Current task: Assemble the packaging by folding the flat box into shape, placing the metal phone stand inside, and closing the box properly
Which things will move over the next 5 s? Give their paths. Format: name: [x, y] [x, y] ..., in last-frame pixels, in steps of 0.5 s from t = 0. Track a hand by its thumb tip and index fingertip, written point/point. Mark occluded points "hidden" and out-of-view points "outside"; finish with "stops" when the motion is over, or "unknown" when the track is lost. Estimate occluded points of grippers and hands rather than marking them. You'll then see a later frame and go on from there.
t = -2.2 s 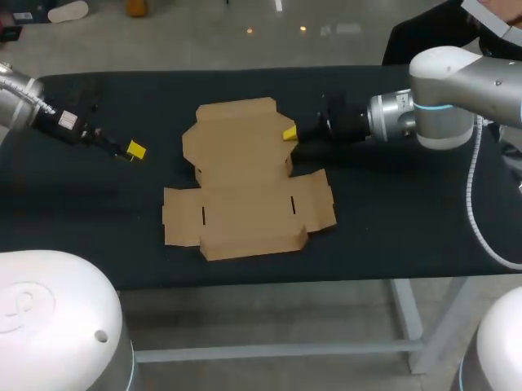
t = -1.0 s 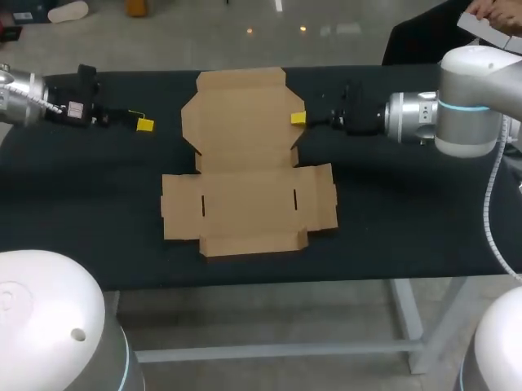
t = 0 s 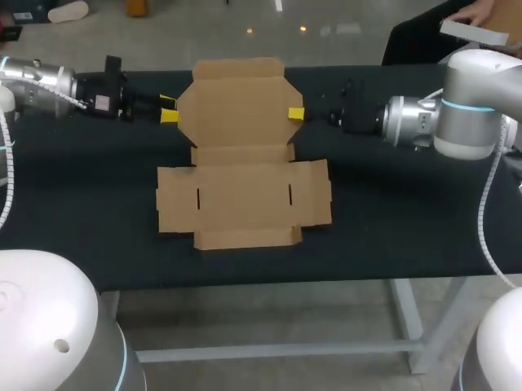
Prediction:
brown cardboard box: [242, 158] [241, 153] [238, 150] [237, 147] [237, 146] [236, 144] [235, 137] [238, 122] [240, 115] [243, 112] [247, 109]
white and brown cardboard sheet: [493, 26] [493, 15] [498, 14] hidden hidden hidden hidden hidden hidden hidden hidden
human hand: [472, 25]/[445, 20] outside outside outside outside outside outside outside [486, 23]/[474, 27] outside outside
robot's left gripper: [169, 109] [187, 106] [199, 107] [207, 108] [208, 108] [208, 108] [206, 100] [207, 83] [208, 78] [212, 77] [224, 72]
robot's right gripper: [295, 114] [294, 111] [293, 108] [292, 106] [291, 105] [291, 105] [305, 101] [333, 111] [352, 125] [341, 125] [342, 151]

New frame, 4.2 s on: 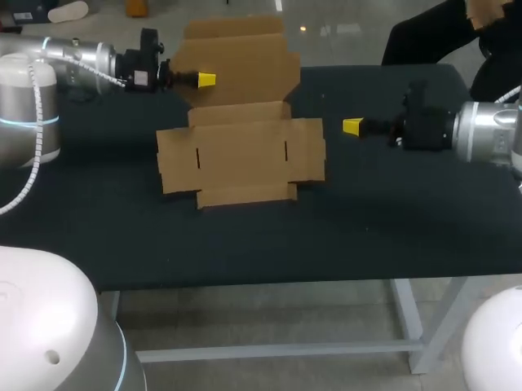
brown cardboard box: [240, 114] [244, 111] [249, 108] [254, 106] [258, 107] [262, 108] stops
robot's left gripper: [208, 78] [217, 72] [224, 71] [224, 69] [228, 65] [235, 73] stops
robot's right gripper: [351, 125] [341, 130] [344, 157] [326, 164] [290, 177] [285, 189] [285, 196] [293, 209] [287, 214] [285, 217] [279, 210]

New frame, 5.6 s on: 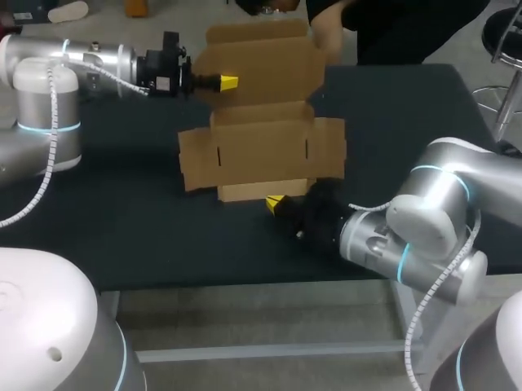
brown cardboard box: [261, 111] [262, 115] [263, 115] [263, 115] [263, 115] [263, 115] [263, 115] [263, 117] [263, 122] [262, 126] [262, 131]
robot's left gripper: [231, 80] [232, 83] [234, 83] [234, 83] [234, 83] [234, 83] [234, 83] [234, 86] [232, 93] [232, 101] [231, 109]
robot's right gripper: [274, 201] [273, 197] [270, 189] [266, 188] [267, 192] stops

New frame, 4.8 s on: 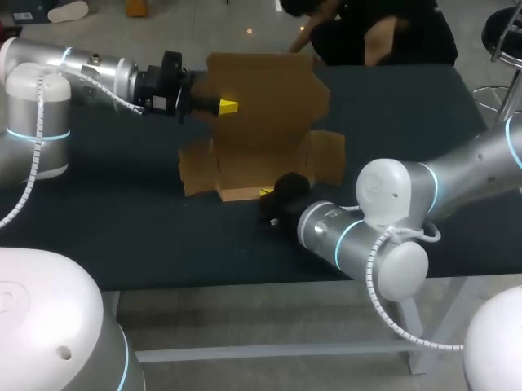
brown cardboard box: [262, 129] [263, 134] [264, 136] stops
robot's left gripper: [231, 105] [232, 115] [235, 123] [235, 131] stops

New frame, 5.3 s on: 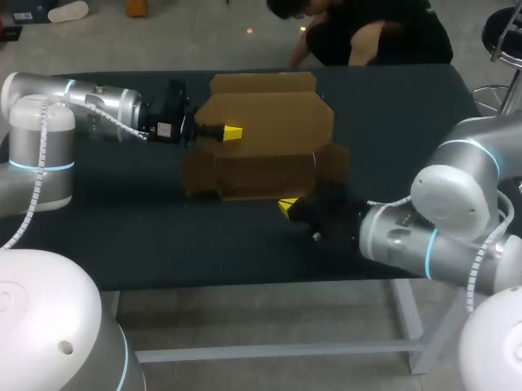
robot's right gripper: [288, 205] [310, 213] [341, 224] [374, 223] [387, 215] [383, 199] [364, 180] [353, 168] [346, 165] [342, 165] [340, 168]

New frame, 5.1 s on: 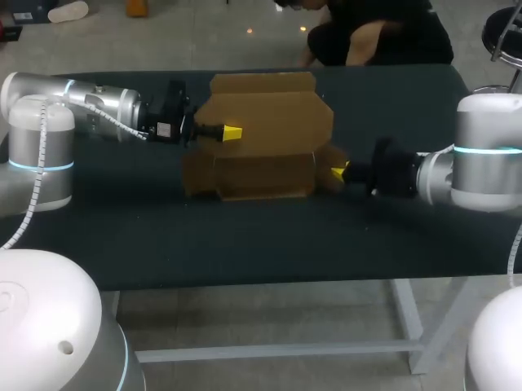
human hand: outside outside outside outside [261, 68]/[244, 68] outside outside outside outside outside [292, 22]/[294, 29]
robot's right gripper: [340, 169] [335, 173] [328, 180] [321, 184] [310, 182] [310, 186] [317, 195] [332, 195] [335, 179] [329, 173] [326, 171]

